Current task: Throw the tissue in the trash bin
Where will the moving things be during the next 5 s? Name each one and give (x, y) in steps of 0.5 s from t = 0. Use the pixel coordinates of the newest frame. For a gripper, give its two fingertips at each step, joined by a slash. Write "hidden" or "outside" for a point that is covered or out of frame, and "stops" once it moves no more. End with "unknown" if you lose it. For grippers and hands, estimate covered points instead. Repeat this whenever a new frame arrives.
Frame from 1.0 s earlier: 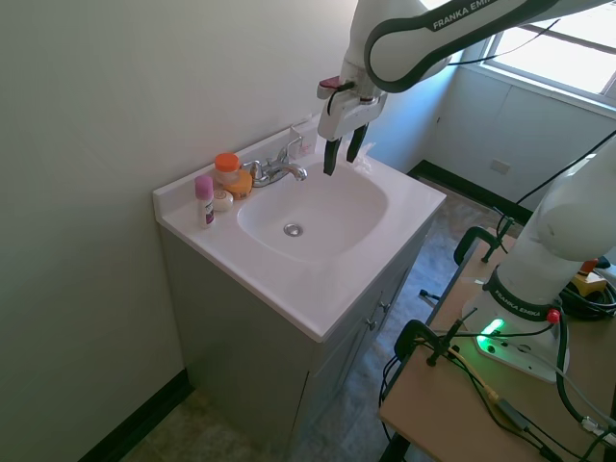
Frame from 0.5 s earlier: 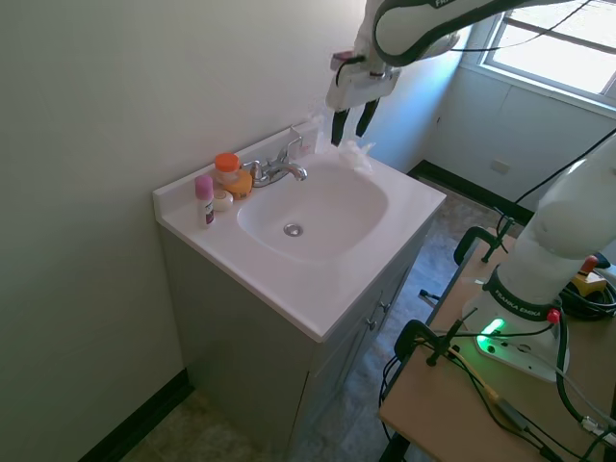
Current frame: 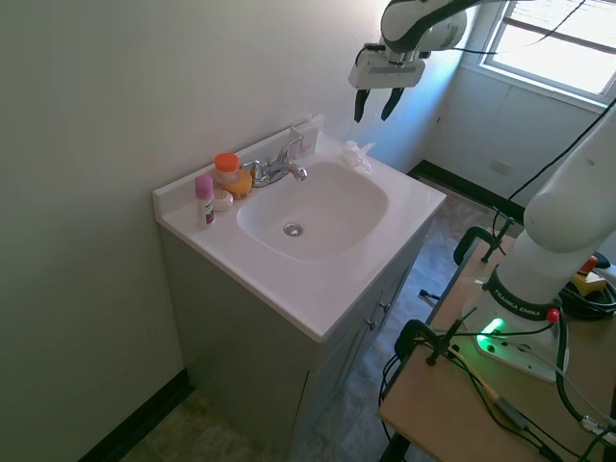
crumpled white tissue: (358, 157) (358, 157) (358, 157) (358, 157) (357, 158) (361, 154) (378, 137) (408, 97) (399, 135) (384, 150) (382, 151)
gripper: (383, 117)/(360, 119) (375, 128)/(352, 131) (373, 142)/(350, 147) (369, 149)/(347, 155) (361, 153)/(347, 156) (352, 155)/(347, 156) (367, 132)/(366, 132) (403, 96)/(403, 96) (392, 138)/(392, 138) (381, 148)/(381, 148) (381, 149)/(376, 149)

